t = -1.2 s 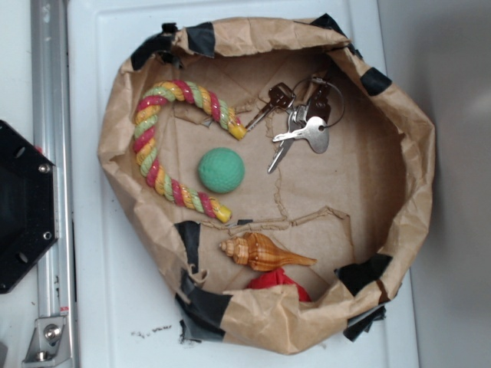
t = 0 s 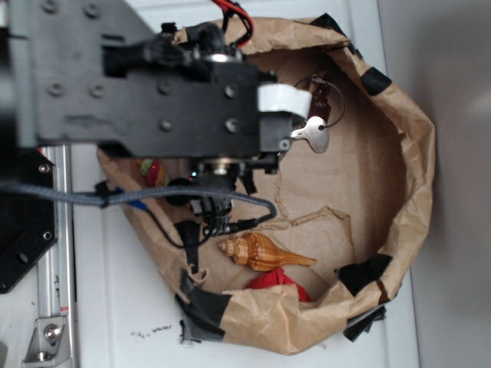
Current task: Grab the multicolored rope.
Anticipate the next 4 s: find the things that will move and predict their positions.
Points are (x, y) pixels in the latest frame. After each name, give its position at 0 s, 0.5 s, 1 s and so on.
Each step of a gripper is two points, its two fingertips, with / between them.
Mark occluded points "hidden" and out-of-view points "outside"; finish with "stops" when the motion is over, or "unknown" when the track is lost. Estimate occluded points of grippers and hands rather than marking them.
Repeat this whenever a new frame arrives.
multicolored rope: (178, 146) (180, 145) (182, 144) (183, 143) (184, 142) (185, 140) (185, 142) (219, 147) (253, 149)
robot's right gripper: (202, 99)/(217, 181) (190, 63)/(208, 134) (178, 34)/(196, 106) (180, 31)/(199, 100) (185, 53)/(195, 95) (189, 67)/(193, 91) (212, 78)/(209, 97) (243, 103)/(246, 127) (284, 99)/(288, 130)

